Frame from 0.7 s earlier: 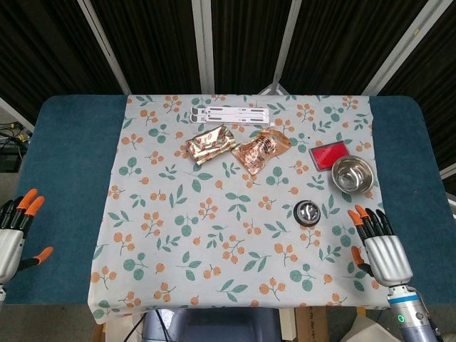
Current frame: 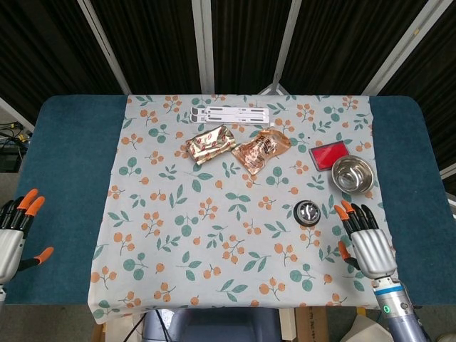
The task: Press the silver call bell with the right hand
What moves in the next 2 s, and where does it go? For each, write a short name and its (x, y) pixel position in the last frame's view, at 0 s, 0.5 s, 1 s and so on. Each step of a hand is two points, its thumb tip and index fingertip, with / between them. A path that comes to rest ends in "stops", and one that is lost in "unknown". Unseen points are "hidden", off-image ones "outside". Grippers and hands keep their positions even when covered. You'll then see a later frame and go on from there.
right robot hand: (340, 243)/(336, 207) (314, 227)/(313, 192) (296, 229)/(295, 198) (288, 230)/(287, 199) (306, 217)/(306, 182)

